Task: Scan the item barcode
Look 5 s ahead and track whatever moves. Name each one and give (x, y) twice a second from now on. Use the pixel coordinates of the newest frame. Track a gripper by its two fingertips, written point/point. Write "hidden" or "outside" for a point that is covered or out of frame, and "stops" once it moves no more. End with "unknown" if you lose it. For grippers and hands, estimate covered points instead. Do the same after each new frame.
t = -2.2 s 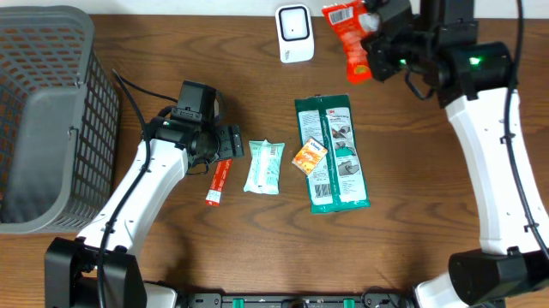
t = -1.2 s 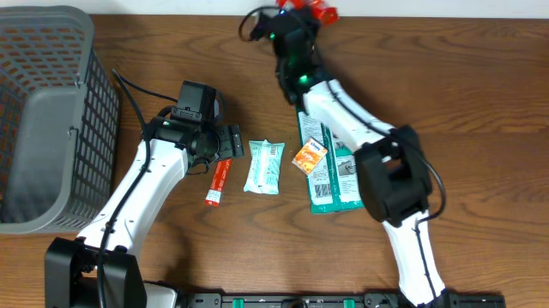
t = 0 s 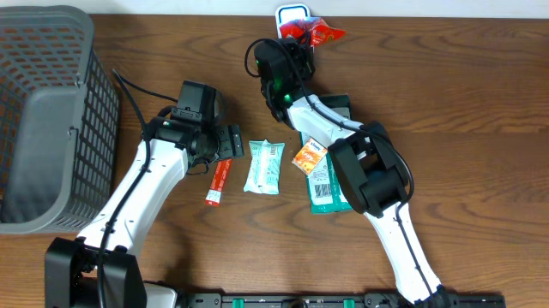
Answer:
red snack bag: (311, 33) (311, 33) (336, 35) (395, 59) (452, 103) (472, 148) (475, 154) (475, 154) (483, 156) (482, 155) (479, 154)
robot's right gripper: (310, 37)/(310, 37) (309, 29)/(309, 29) (320, 30)/(320, 30) (391, 61)/(391, 61) (454, 105)/(454, 105) (469, 144)/(484, 147) (476, 140)/(496, 145) (484, 140)/(484, 140) (500, 164)/(503, 165) (484, 166)/(487, 168) (479, 142)/(481, 143)

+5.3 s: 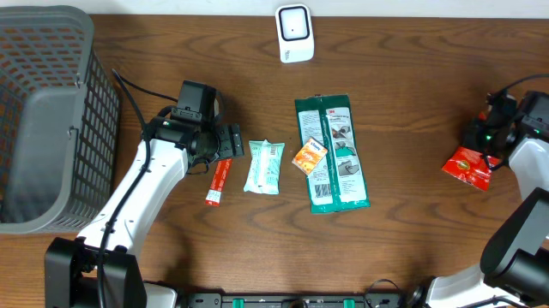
red snack bag: (477, 154) (489, 155) stops
robot's left gripper: (204, 151)/(239, 145) (205, 151)/(239, 145) (205, 151)/(239, 145) (205, 151)/(239, 144) (205, 151)/(239, 144) (205, 151)/(239, 144) (205, 151)/(239, 144) (254, 135)/(280, 135) (296, 152)/(315, 161) (291, 143)/(308, 151) (296, 152)/(305, 155)
robot's right gripper: (462, 131)/(466, 132) (456, 163)/(463, 165) (395, 144)/(404, 147) (299, 149)/(313, 147) (301, 128)/(319, 129) (311, 138)/(332, 143) (335, 136)/(356, 143) (387, 125)/(419, 146) stops

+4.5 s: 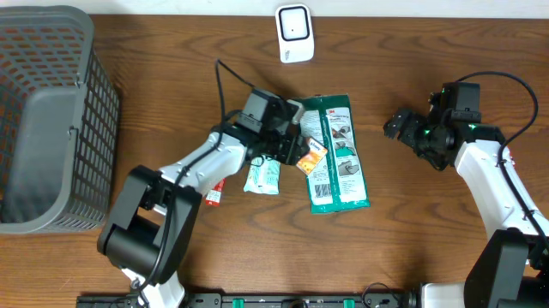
small orange tissue pack: (310, 156) (311, 156) (314, 158) (317, 161) (321, 164) (314, 127) (308, 108) (257, 76) (257, 87) (256, 99) (262, 95)
robot's left gripper: (291, 143)/(308, 151) (296, 152)/(305, 155) (302, 159)/(308, 161) (300, 155)/(310, 159) (314, 165)/(315, 166) (310, 125)/(311, 124) (303, 111)/(303, 110) (249, 82)/(249, 81) (249, 89)/(249, 89) (247, 105)/(247, 105) (248, 98)/(248, 98)

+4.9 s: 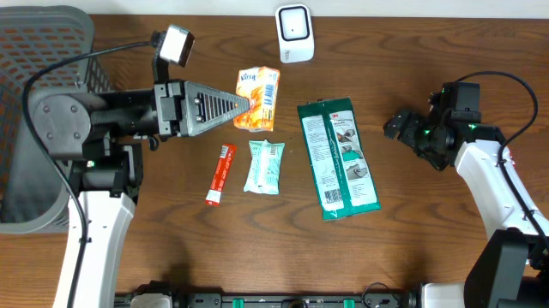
small orange tissue pack: (256, 99) (283, 77) (266, 86) hidden hidden hidden hidden (347, 121) (376, 153) (386, 163) (386, 163)
robot's left gripper: (247, 102)/(247, 102) (277, 83)/(277, 82) (257, 92)/(260, 91) (265, 20)/(267, 21) (287, 19)/(289, 20) (290, 19)/(292, 20) (297, 46)/(299, 47) (312, 106)/(314, 107) (378, 144)/(387, 148) (359, 134)/(382, 143) (264, 146)/(280, 152)
robot's right gripper: (386, 126)/(418, 146) (386, 126)/(418, 146) (386, 126)/(418, 146) (386, 126)/(418, 146) (386, 126)/(418, 146) (386, 126)/(418, 146) (386, 126)/(418, 146) (382, 130)/(412, 152) (436, 145)/(464, 174) (405, 142)/(432, 160) (374, 151)/(374, 151)

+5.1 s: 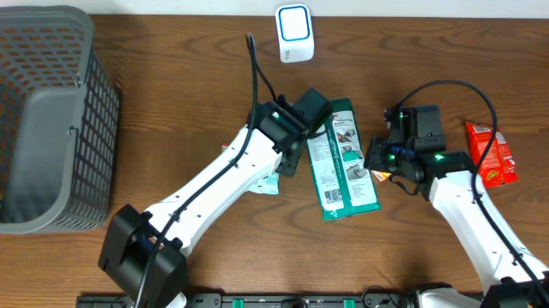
robot's left gripper: (251, 149)/(279, 160) (260, 133)/(295, 145) (247, 128)/(283, 136) (209, 126)/(246, 127) stops
robot's right gripper: (369, 152)/(369, 152) (371, 153)/(374, 154) (367, 158)/(367, 158) (374, 161)/(374, 161) (384, 164)/(384, 164) (404, 167)/(406, 167) (433, 172)/(434, 172) (413, 167)/(416, 168) (414, 167)/(417, 168) (444, 172)/(447, 174) (440, 166)/(449, 170)

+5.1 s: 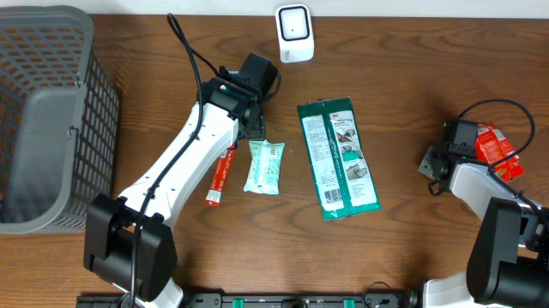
robot's left gripper: (210, 125)/(247, 125) (210, 125)/(247, 125) (210, 125)/(247, 125) (210, 126)/(247, 125) (272, 128)/(275, 128) (313, 151)/(315, 151) (311, 160)/(313, 160) stops
robot's right gripper: (436, 164)/(446, 168) (444, 157)/(455, 162) (425, 153)/(445, 160) (357, 151)/(388, 152) (359, 152)/(386, 152) (361, 155)/(385, 155) (361, 159)/(385, 160) (358, 162)/(381, 164) (349, 156)/(366, 158) (344, 166)/(354, 169) (337, 172)/(345, 173)

